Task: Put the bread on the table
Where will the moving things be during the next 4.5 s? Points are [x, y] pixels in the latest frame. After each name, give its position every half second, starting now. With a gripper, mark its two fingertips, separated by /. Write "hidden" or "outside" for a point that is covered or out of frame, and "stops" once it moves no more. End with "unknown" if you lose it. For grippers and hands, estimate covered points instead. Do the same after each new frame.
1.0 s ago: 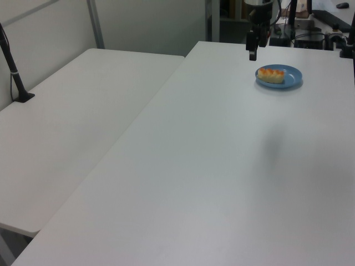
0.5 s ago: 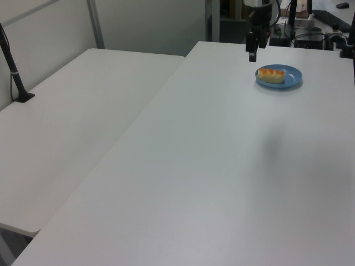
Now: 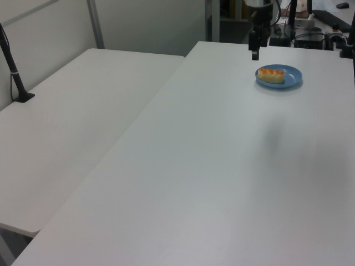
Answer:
bread loaf: [271, 76] [271, 76] [271, 76] [271, 76] [271, 76] [272, 73] [255, 75] [226, 104] [224, 129] [224, 134]
gripper: [263, 48]/[256, 60] [268, 43]/[261, 54] [270, 58]/[264, 68] [272, 67]/[268, 76] [273, 72]/[270, 79] [273, 71]/[271, 75] [258, 70]/[256, 74] [228, 101]/[225, 106] [227, 126]/[222, 135] [223, 107]/[214, 121]

